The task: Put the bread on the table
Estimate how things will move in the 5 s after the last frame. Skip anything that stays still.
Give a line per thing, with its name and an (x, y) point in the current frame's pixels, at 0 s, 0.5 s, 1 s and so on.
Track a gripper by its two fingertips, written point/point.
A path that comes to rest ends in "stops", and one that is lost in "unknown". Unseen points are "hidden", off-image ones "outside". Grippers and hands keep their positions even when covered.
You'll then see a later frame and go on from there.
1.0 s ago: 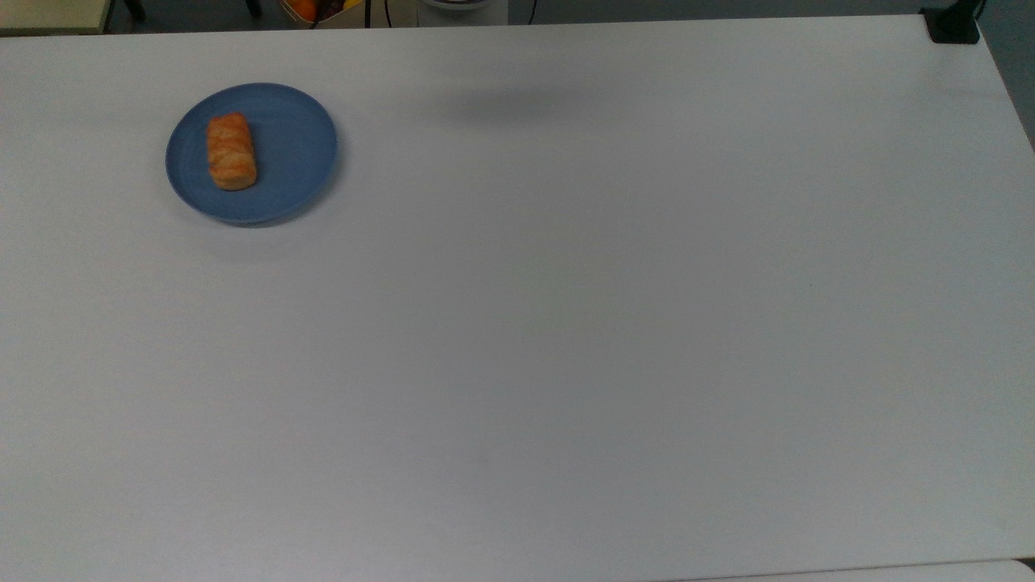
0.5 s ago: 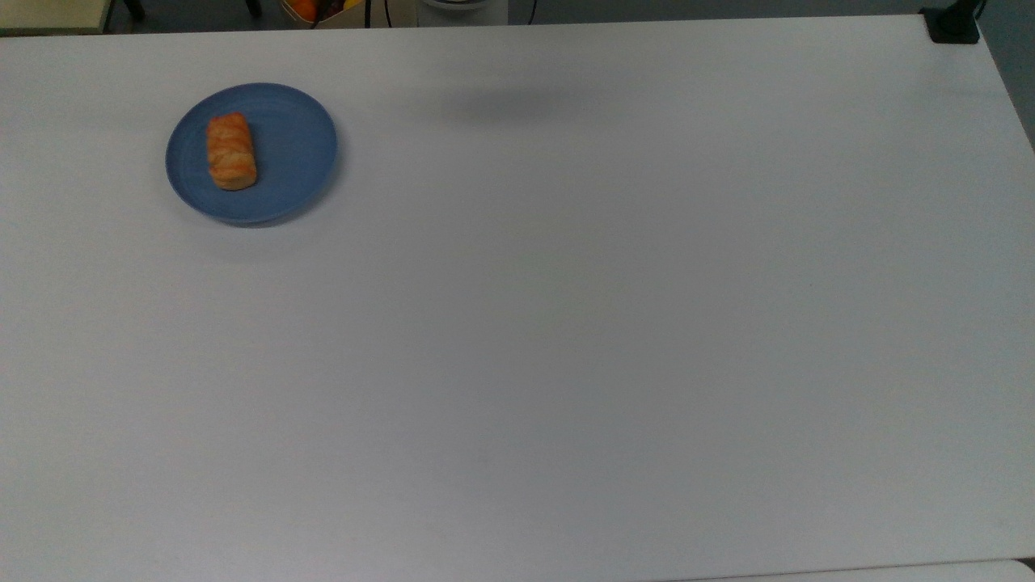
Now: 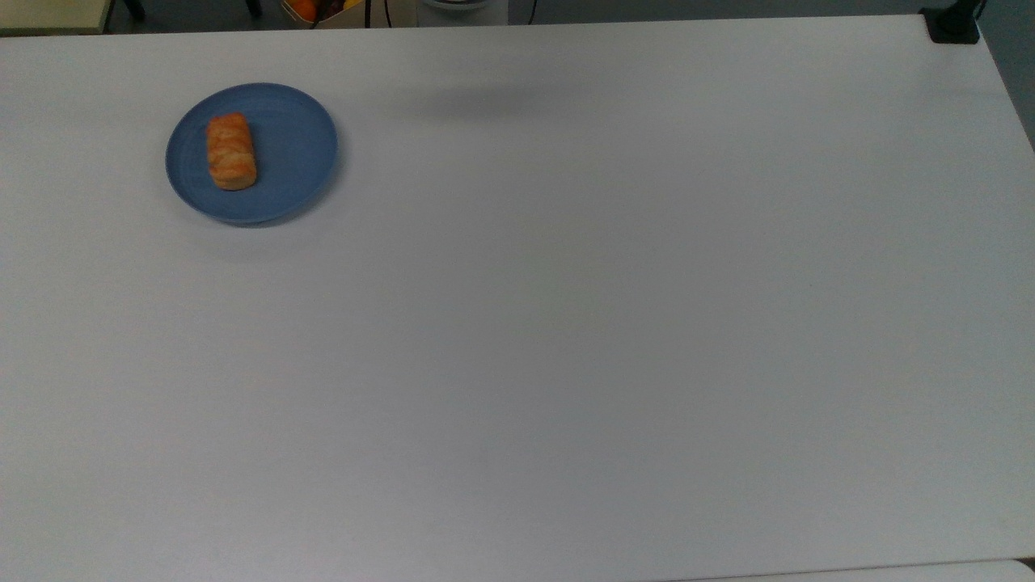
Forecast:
golden bread roll: (231, 150) (231, 150) (231, 150) (231, 150) (231, 150) (231, 150) (231, 150) (235, 152) (231, 148) (211, 108) (215, 78)
gripper: outside outside (135, 5)/(217, 9) (151, 74)/(225, 73) (168, 114)/(238, 112) (183, 136)/(250, 134) (196, 152)/(260, 149) (223, 159)/(252, 159) (232, 157)/(241, 157) (212, 115)/(221, 115) (181, 48)/(192, 48)

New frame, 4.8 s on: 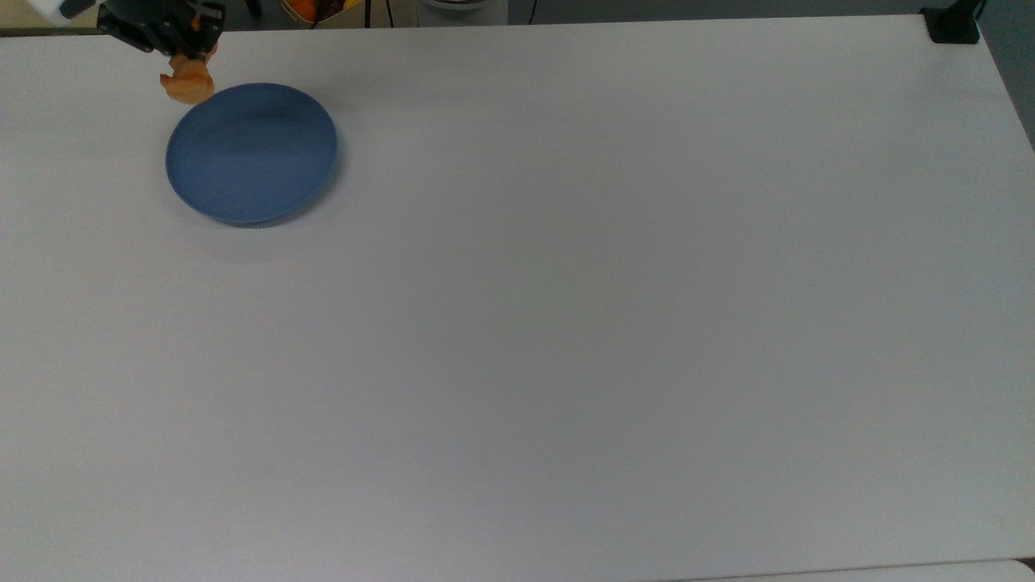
golden bread roll: (191, 61) (256, 106) (316, 167) (365, 273) (406, 354) (421, 383) (432, 397) stops
gripper: (188, 63)/(198, 63) (208, 63)/(219, 64) (320, 169)/(332, 171) (354, 275)/(370, 278) (401, 366)/(416, 368) (414, 389)/(432, 391) (393, 389)/(455, 393) (387, 385)/(461, 391) (381, 375)/(459, 381) (370, 261)/(452, 268) (351, 116)/(437, 123)

